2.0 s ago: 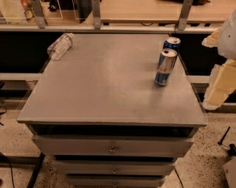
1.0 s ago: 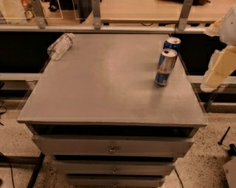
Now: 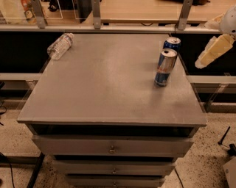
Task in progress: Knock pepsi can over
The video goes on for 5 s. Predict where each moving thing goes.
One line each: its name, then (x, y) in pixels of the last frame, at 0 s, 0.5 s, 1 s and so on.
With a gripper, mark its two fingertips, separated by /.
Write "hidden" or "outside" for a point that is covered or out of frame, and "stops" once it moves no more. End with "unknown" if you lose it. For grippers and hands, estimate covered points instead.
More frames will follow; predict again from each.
blue pepsi can: (170, 54) (170, 54) (170, 54) (170, 54) (170, 54) (170, 54) (170, 54) (170, 54) (170, 54) (167, 54) (165, 54)
robot gripper with yellow fingers: (198, 65)/(206, 25) (193, 64)/(204, 26) (189, 63)/(201, 28) (185, 62)/(200, 29) (184, 62)/(199, 32) (181, 63)/(195, 36) (177, 62)/(186, 41) (172, 63)/(180, 44) (168, 63)/(176, 45) (162, 60)/(170, 45) (158, 57)/(167, 45)

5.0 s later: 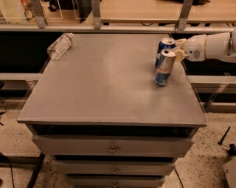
blue pepsi can: (165, 54) (164, 50) (164, 39) (165, 28) (166, 21) (165, 28) (160, 39) (157, 39) (157, 46) (158, 56) (159, 66)
robot gripper with yellow fingers: (158, 57)/(167, 45) (157, 52)/(165, 41) (157, 43)/(164, 29) (157, 33)/(164, 17) (157, 28)/(163, 10) (156, 38)/(161, 18) (151, 50)/(155, 29) (150, 52)/(152, 31) (151, 60)/(150, 37) (154, 71)/(150, 46) (156, 81)/(150, 55)

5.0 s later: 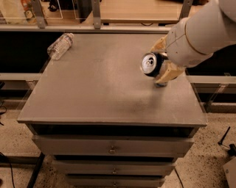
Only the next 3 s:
blue pepsi can: (159, 66) (161, 75) (159, 81) (156, 85) (152, 89) (155, 100) (157, 111)
robot gripper with yellow fingers: (156, 81)/(150, 55) (158, 90)/(149, 65) (157, 95)/(147, 70) (155, 99)/(149, 76) (153, 102)/(148, 80) (158, 109)/(150, 78) (162, 115)/(152, 75)

